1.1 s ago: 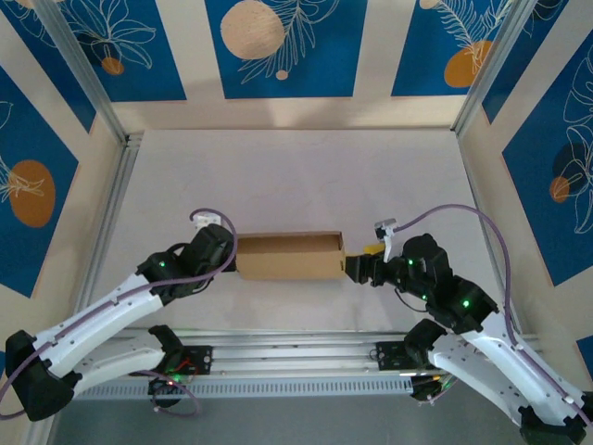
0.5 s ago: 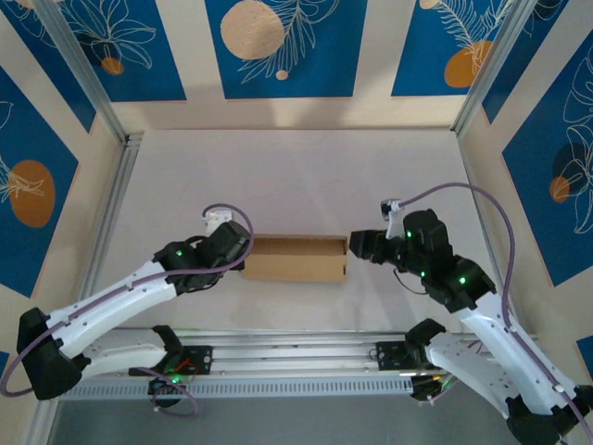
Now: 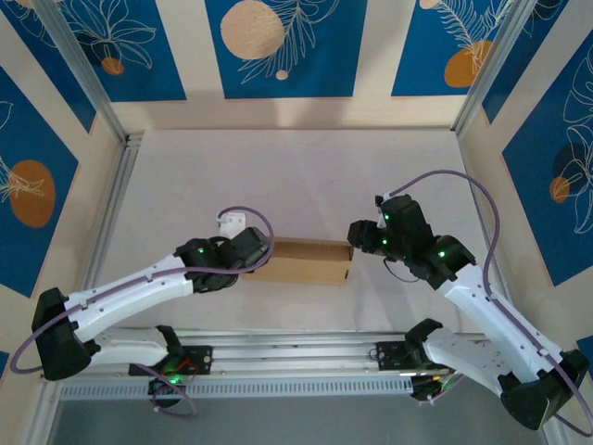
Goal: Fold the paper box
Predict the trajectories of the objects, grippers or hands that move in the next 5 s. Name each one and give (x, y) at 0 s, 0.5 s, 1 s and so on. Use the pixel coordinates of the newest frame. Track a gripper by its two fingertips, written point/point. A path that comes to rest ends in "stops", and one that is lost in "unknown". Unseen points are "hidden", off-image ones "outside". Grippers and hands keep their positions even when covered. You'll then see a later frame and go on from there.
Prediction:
robot's left gripper: (236, 248)/(236, 248) (236, 248)/(236, 248) (226, 253)/(238, 253) (229, 254)/(239, 256) (221, 239)/(241, 237) (234, 250)/(242, 248) (238, 247)/(238, 247) (238, 247)/(238, 247) (236, 248)/(237, 248) (225, 252)/(236, 248) (236, 246)/(236, 246)
robot's right gripper: (351, 231)/(363, 233) (346, 247)/(352, 248) (346, 246)/(352, 247) (346, 246)/(352, 247) (346, 247)/(352, 248) (347, 249)/(352, 249) (347, 249)/(353, 250) (351, 249)/(359, 251) (351, 246)/(352, 247) (350, 244)/(351, 244) (351, 241)/(352, 241)

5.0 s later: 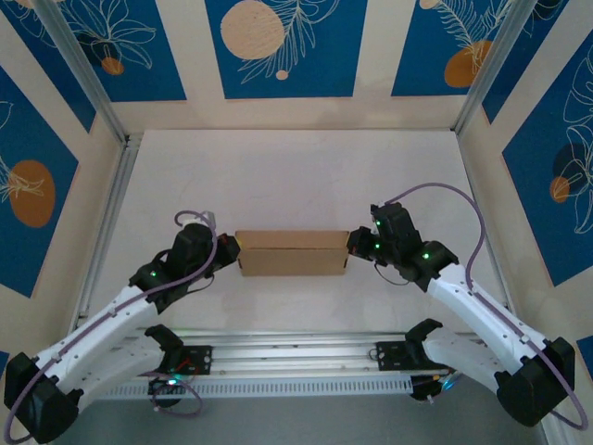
brown cardboard box: (293, 253) (294, 264) (285, 259) (280, 253) (285, 246) stops
robot's left gripper: (236, 246)/(236, 246) (237, 267)/(237, 267) (224, 301)/(232, 299) (210, 264)/(229, 256) (235, 246)/(248, 242) (236, 243)/(251, 238) (203, 224)/(235, 214) (181, 217)/(215, 221) (172, 228)/(204, 228) (180, 207)/(211, 211) (181, 208)/(212, 212)
robot's right gripper: (351, 241)/(352, 241) (353, 268)/(354, 268) (364, 290)/(368, 290) (332, 244)/(352, 246) (326, 239)/(334, 241) (330, 244)/(340, 246) (331, 216)/(359, 222) (351, 200)/(382, 193) (377, 218)/(405, 218) (370, 205)/(398, 202) (370, 205)/(398, 202)

